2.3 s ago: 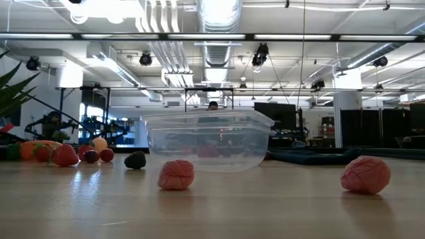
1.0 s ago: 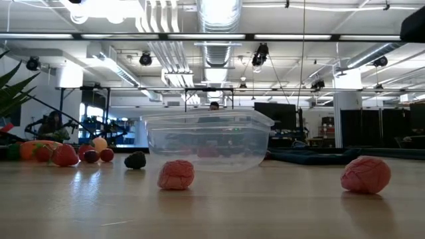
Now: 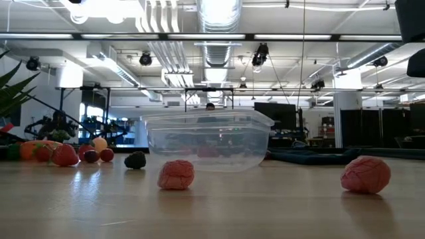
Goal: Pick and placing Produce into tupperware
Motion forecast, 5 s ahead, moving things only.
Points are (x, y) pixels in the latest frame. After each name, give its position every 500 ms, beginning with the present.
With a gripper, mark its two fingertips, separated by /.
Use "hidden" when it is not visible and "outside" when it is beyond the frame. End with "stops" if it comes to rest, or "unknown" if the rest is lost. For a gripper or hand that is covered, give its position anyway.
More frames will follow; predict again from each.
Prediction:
red strawberry with green leaves: hidden hidden (234, 82) (223, 104) (219, 138) (216, 152) stops
pink wrinkled berry: (365, 175) (365, 175) (365, 175) (365, 175) (365, 175) (365, 175) (365, 175) (364, 175) (363, 174) (311, 123) (253, 105)
robot's right gripper: outside outside (262, 74)/(272, 81) (219, 104)/(230, 109) (234, 80)/(249, 89) (363, 82)/(342, 94) (371, 166)/(344, 154) (357, 180)/(343, 167) (354, 187)/(346, 176) (312, 155)/(321, 152) (228, 92)/(239, 96)

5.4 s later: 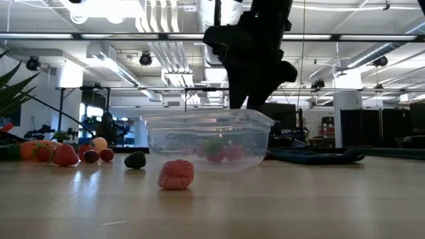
robot's right gripper: (233, 114)/(247, 117) (254, 115)/(271, 116) (253, 138)/(269, 139) (249, 152)/(265, 152) (251, 153)/(263, 153) (250, 159)/(262, 158) (245, 156)/(254, 155) (237, 128)/(241, 129) (249, 127)/(257, 127) (247, 140)/(259, 139) (243, 152)/(254, 151)

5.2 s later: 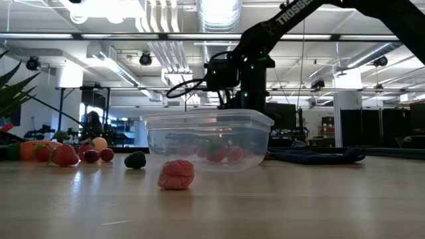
red grape: (247, 153) (247, 153) (244, 146) (231, 117) (212, 113) (199, 150) (193, 153) stops
robot's right gripper: (245, 158)/(255, 157) (245, 158)/(251, 157) (245, 157)/(250, 157) (226, 99)/(231, 103) (203, 106)/(210, 111) (201, 97)/(212, 102) (257, 121)/(253, 124) (254, 145)/(248, 145) (257, 156)/(252, 155) (261, 162)/(257, 161) (260, 161)/(257, 160)

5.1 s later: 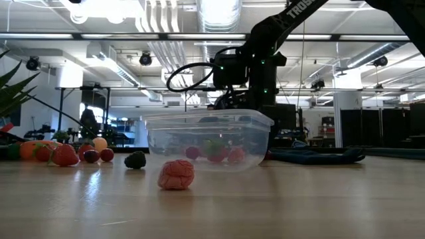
dark purple grape: hidden hidden (237, 106) (229, 144) (243, 157) stops
robot's right gripper: (259, 161)/(257, 160) (245, 113)/(245, 113) (231, 110)/(232, 114) (217, 114)/(224, 119) (274, 115)/(271, 115) (269, 139)/(260, 136) (275, 153)/(264, 149) (269, 160)/(260, 155) (268, 162)/(262, 157) (260, 153)/(258, 150) (228, 94)/(229, 94)

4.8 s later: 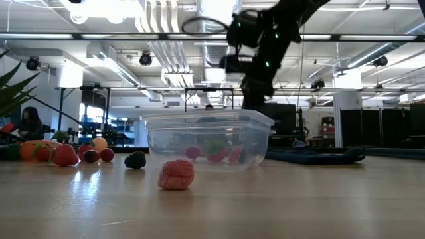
red grape: hidden (228, 66) (228, 95) (227, 123) (226, 152) stops
robot's left gripper: outside outside outside outside outside outside outside outside outside (85, 20)/(85, 20) (70, 46)/(70, 46)
robot's right gripper: (240, 121)/(240, 119) (224, 69)/(226, 71) (223, 85)/(226, 87) (217, 114)/(224, 116) (228, 115)/(235, 116) (229, 135)/(237, 136) (224, 145)/(232, 145) (222, 148)/(230, 148) (221, 145)/(229, 145) (226, 142)/(233, 142) (223, 147)/(231, 146)

